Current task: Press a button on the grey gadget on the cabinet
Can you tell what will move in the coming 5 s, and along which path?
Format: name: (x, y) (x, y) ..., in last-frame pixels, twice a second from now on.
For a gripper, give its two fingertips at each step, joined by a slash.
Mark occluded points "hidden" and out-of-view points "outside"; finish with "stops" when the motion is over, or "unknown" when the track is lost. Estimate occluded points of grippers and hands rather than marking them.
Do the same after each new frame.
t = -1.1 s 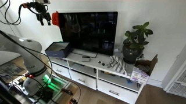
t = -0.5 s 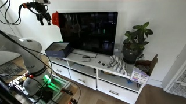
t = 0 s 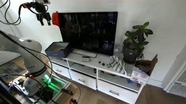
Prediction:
gripper: (50, 25)/(44, 25) (56, 30)/(49, 30) (64, 37)/(58, 36) (72, 43)/(67, 42) (76, 47)/(71, 46) (76, 48)/(71, 46) (80, 50)/(76, 48) (83, 53)/(82, 52) (83, 54)/(83, 54) (83, 54)/(83, 54) (84, 56)/(84, 56)

